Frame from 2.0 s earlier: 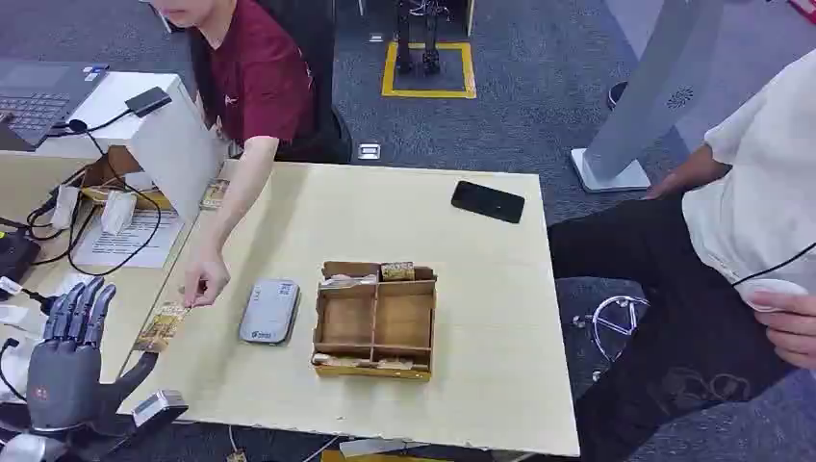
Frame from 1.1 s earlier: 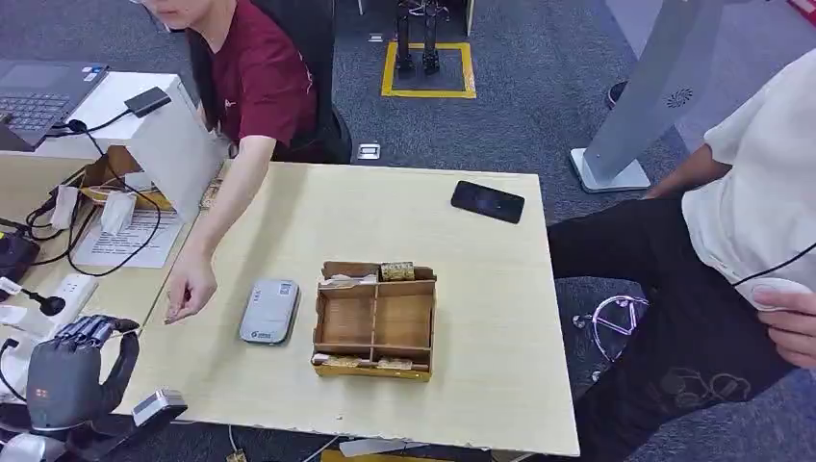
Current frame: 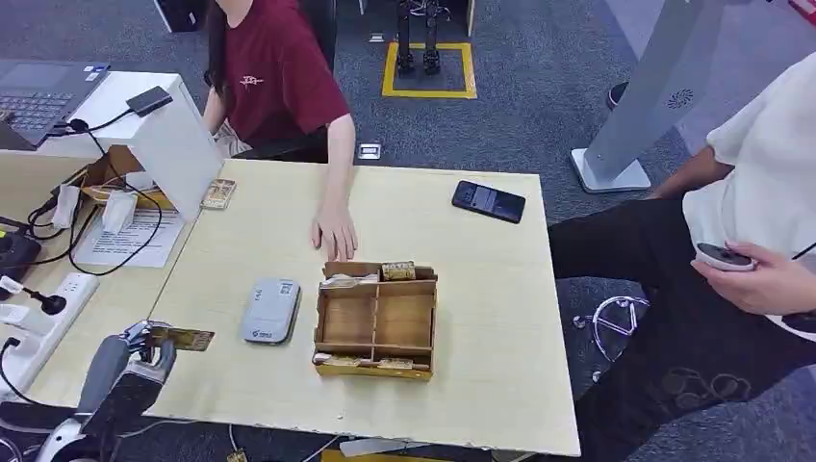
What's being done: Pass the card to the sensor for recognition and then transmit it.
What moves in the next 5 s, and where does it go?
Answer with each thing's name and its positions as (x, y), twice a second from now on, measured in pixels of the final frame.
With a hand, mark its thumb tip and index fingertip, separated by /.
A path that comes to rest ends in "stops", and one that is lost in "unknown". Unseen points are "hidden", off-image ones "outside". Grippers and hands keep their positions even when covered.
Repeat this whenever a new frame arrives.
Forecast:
gold printed card: (181, 338) (214, 314) (231, 296) (252, 305) (259, 309) (259, 309) (263, 309) (267, 310) (268, 311) (268, 314) (254, 306)
round handheld controller: (724, 257) (677, 250) (658, 248) (650, 250) (643, 254) (632, 260) (631, 266) (630, 271) (636, 269) (654, 257) (663, 226)
robot hand: (168, 343)/(166, 327) (204, 318)/(187, 304) (223, 299)/(207, 287) (246, 308)/(232, 296) (254, 311)/(245, 296) (255, 311)/(246, 296) (256, 311)/(250, 296) (257, 310)/(253, 295) (259, 313)/(254, 298) (260, 318)/(251, 305) (247, 314)/(235, 302)
seated woman's left-side hand: outside outside outside outside outside (177, 14)/(182, 1) (181, 17)/(189, 4) (185, 20)/(196, 7) (177, 18)/(187, 5) (170, 20)/(175, 6) (174, 46)/(163, 32)
operator's hand with wristwatch: (728, 244)/(692, 263) (677, 236)/(648, 257) (658, 235)/(630, 254) (649, 237)/(625, 257) (641, 243)/(618, 262) (632, 249)/(611, 265) (632, 255)/(610, 271) (631, 260)/(608, 277) (634, 258)/(611, 275) (656, 245)/(627, 260) (664, 212)/(634, 225)

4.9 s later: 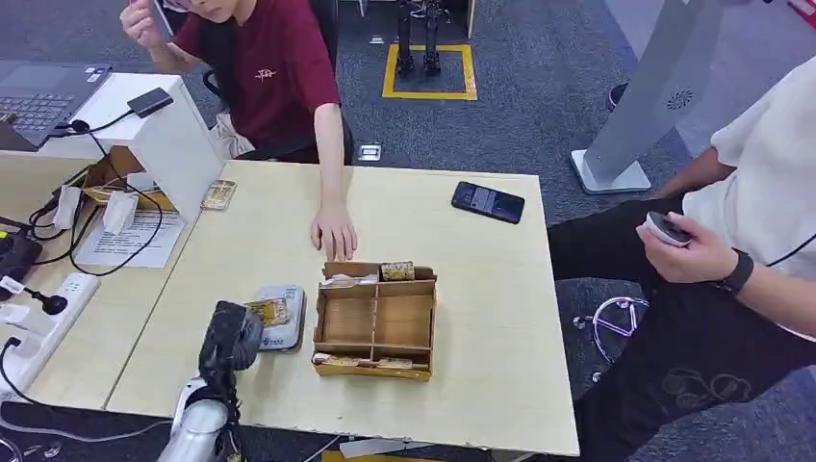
gold printed card: (260, 313) (228, 278) (199, 232) (204, 201) (210, 188) (216, 188) stops
round handheld controller: (668, 230) (645, 211) (627, 211) (715, 198) (762, 208) (771, 230) (737, 235) (708, 237) (699, 221) (693, 218) (689, 217)
robot hand: (254, 320)/(243, 308) (221, 287)/(199, 280) (190, 241)/(166, 237) (200, 235)/(167, 214) (236, 274)/(198, 218) (280, 338)/(246, 249) (293, 376)/(283, 306) (307, 406)/(315, 349) (324, 398)/(326, 335) (340, 393)/(336, 328) (345, 393)/(340, 326)
seated woman's right-side hand: (318, 248)/(330, 260) (318, 246)/(325, 257) (207, 200)/(214, 223) (217, 190)/(223, 202) (219, 181)/(224, 189) (216, 175)/(218, 185) (210, 184)/(210, 198) (204, 190)/(203, 208) stops
seated woman's left-side hand: (159, 22)/(147, 3) (235, 142)/(228, 148) (232, 147)/(227, 153) (232, 147)/(227, 153) (231, 146)/(226, 153) (230, 144)/(226, 151) (233, 140)/(226, 148) (236, 137)/(226, 145) stops
operator's hand with wristwatch: (669, 216)/(639, 228) (643, 195)/(615, 211) (622, 197)/(597, 212) (730, 193)/(687, 193) (766, 199)/(736, 205) (751, 210)/(748, 234) (720, 220)/(718, 241) (693, 225)/(693, 245) (685, 210)/(684, 230) (678, 209)/(678, 228) (672, 208)/(673, 227)

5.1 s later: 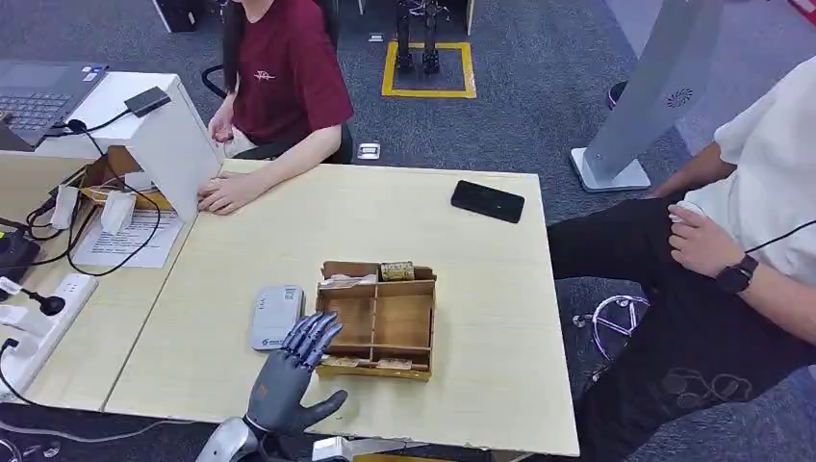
divided cardboard box: (375, 320) (375, 320) (375, 320) (370, 334) (367, 341) (367, 342) (367, 342) (367, 342) (366, 333) (364, 320) (363, 311)
gold printed packet: (342, 362) (342, 362) (342, 362) (337, 371) (333, 373) (333, 373) (333, 373) (333, 373) (329, 359) (326, 346) (328, 338)
round handheld controller: (689, 217) (687, 220) (687, 223) (687, 225) (687, 226) (686, 227) (685, 229) (683, 232) (681, 234) (678, 235) (670, 238)
robot hand: (345, 393)/(340, 325) (344, 388)/(343, 332) (341, 372)/(345, 347) (335, 361)/(342, 353) (331, 357)/(341, 354) (342, 368)/(340, 325) (350, 375)/(337, 307) (350, 376)/(334, 305) (348, 380)/(334, 308) (347, 386)/(335, 314) (339, 376)/(327, 309)
seated woman's right-side hand: (199, 191)/(199, 207) (199, 191)/(199, 207) (199, 191)/(199, 207) (199, 191)/(199, 207) (199, 191)/(199, 207) (199, 191)/(199, 207) (249, 223)/(255, 232) (302, 269)/(312, 274) (313, 273)/(326, 280) (309, 260)/(322, 267) (305, 256)/(317, 263)
operator's hand with wristwatch: (671, 208)/(672, 227) (669, 213)/(670, 231) (669, 217)/(671, 234) (669, 220)/(671, 237) (668, 219)/(671, 236) (667, 219)/(671, 237) (665, 222)/(669, 240) (663, 225)/(667, 243) (661, 227)/(666, 245) (658, 228)/(663, 246) (648, 234)/(655, 250)

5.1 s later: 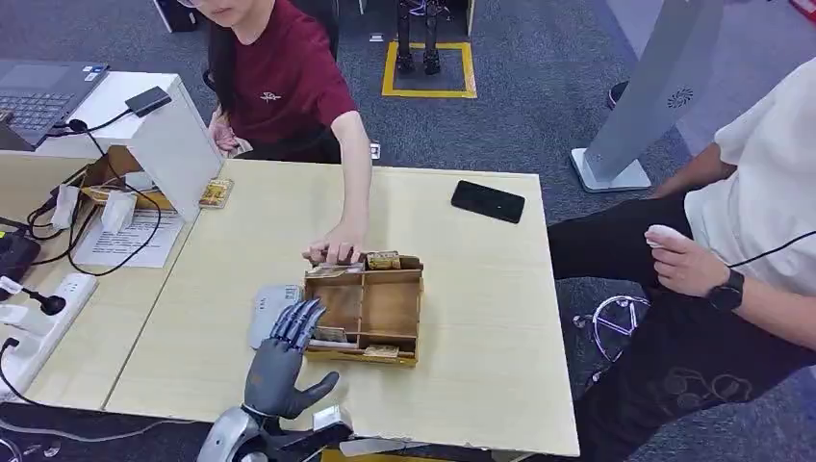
round handheld controller: (668, 239) (669, 240) (670, 240) (671, 240) (670, 241) (669, 243) (681, 240) (688, 238) (690, 234) (689, 228) (685, 227)
robot hand: (337, 374)/(325, 308) (325, 361)/(307, 292) (323, 360)/(302, 292) (321, 359)/(297, 292) (312, 349)/(302, 312) (303, 339)/(307, 332) (315, 352)/(300, 308) (321, 364)/(297, 296) (323, 372)/(300, 302) stops
seated woman's right-side hand: (305, 255)/(316, 263) (307, 263)/(320, 267) (310, 269)/(327, 303) (312, 276)/(334, 339) (317, 241)/(333, 278) (321, 207)/(333, 217) (316, 235)/(337, 244) (315, 247)/(341, 258) (317, 245)/(342, 257) (315, 252)/(340, 262) (313, 253)/(339, 263)
operator's hand with wristwatch: (646, 235)/(653, 251) (649, 235)/(654, 251) (650, 236)/(654, 252) (651, 237)/(654, 253) (649, 238)/(654, 254) (646, 239)/(654, 255) (659, 234)/(665, 252) (668, 230)/(672, 250) (669, 227)/(672, 246) (669, 221)/(670, 240) (666, 219)/(667, 238)

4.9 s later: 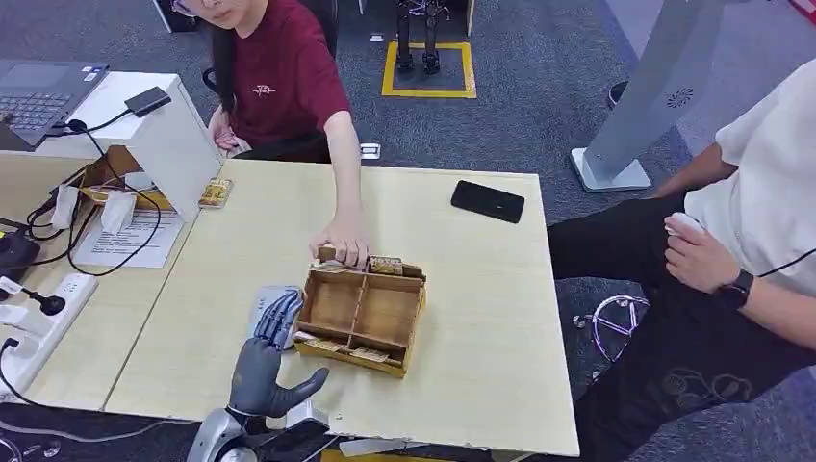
round handheld controller: (686, 227) (683, 227) (676, 228) stops
robot hand: (326, 370)/(301, 300) (326, 369)/(302, 299) (330, 370)/(308, 302) (335, 375)/(320, 309) (332, 371)/(321, 312) (325, 362)/(324, 321) (314, 348)/(317, 342) (311, 347)/(311, 341) (318, 352)/(320, 328) (329, 371)/(320, 310) (330, 373)/(324, 311)
operator's hand with wristwatch: (667, 219)/(668, 239) (663, 218)/(664, 237) (658, 219)/(658, 238) (654, 222)/(653, 240) (649, 225)/(649, 243) (650, 228)/(650, 244) (650, 230)/(650, 246) (650, 229)/(651, 246) (655, 223)/(654, 243) stops

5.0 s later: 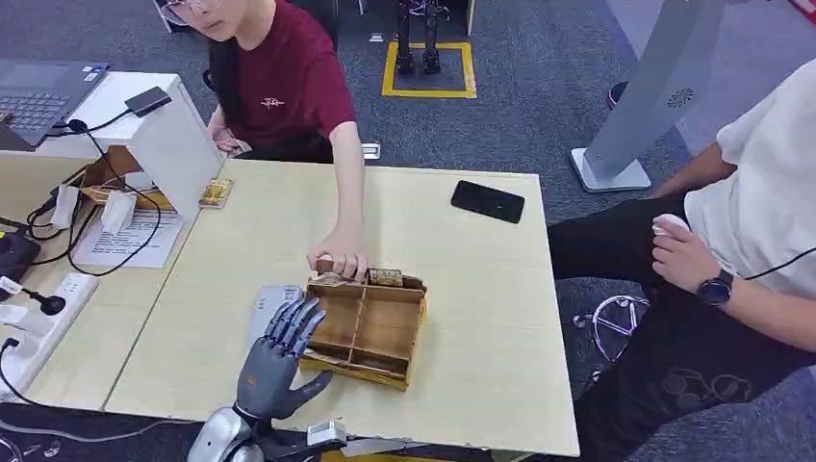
divided cardboard box: (362, 325) (361, 329) (362, 331) (363, 333) (363, 334) (363, 333) (364, 331) (364, 329) (366, 324) (373, 313) (365, 288)
gold printed packet: (324, 356) (322, 359) (321, 359) (324, 359) (324, 363) (323, 365) (323, 364) (323, 362) (325, 361) (338, 369) (329, 411)
round handheld controller: (672, 231) (673, 232) (674, 236) (675, 239) (675, 240) (674, 240) (677, 237) (686, 229) (695, 222) (705, 218) (708, 221)
robot hand: (330, 373)/(324, 311) (329, 372)/(323, 310) (329, 371)/(322, 309) (324, 364)/(324, 331) (315, 358)/(316, 349) (312, 357)/(311, 352) (314, 358)/(310, 343) (317, 360)/(305, 319) (318, 357)/(295, 295) (308, 337)/(267, 273) (307, 341)/(274, 277)
seated woman's right-side hand: (312, 265)/(337, 273) (311, 269)/(337, 277) (314, 269)/(339, 278) (315, 271)/(340, 280) (315, 273)/(340, 281) (315, 272)/(340, 280) (316, 270)/(341, 278) (319, 266)/(344, 275) (322, 261)/(347, 270) (327, 250)/(352, 259) (318, 234)/(340, 239)
operator's hand with wristwatch: (655, 221)/(654, 240) (657, 223)/(655, 241) (659, 228)/(656, 244) (659, 233)/(657, 248) (659, 234)/(657, 249) (658, 232)/(656, 249) (661, 228)/(659, 246) (671, 220)/(669, 240) (681, 214)/(678, 234) (690, 209)/(685, 230) (694, 211)/(689, 234)

